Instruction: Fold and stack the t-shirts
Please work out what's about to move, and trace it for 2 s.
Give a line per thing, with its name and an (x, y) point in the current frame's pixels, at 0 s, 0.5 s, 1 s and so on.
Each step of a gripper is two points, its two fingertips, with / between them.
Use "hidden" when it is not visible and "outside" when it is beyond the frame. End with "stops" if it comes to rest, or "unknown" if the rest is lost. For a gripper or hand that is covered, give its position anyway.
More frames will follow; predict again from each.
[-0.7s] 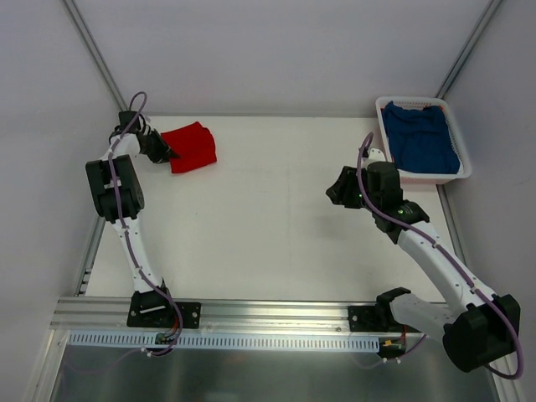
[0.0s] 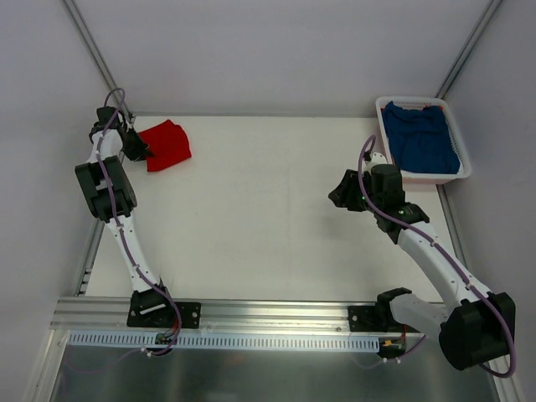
folded red t-shirt: (164, 146) (157, 145) (156, 146) stops
robot's left gripper: (152, 157)/(153, 156) (144, 154)/(144, 154) (127, 159)/(147, 150) (124, 166)/(148, 155) (117, 149)/(144, 137)

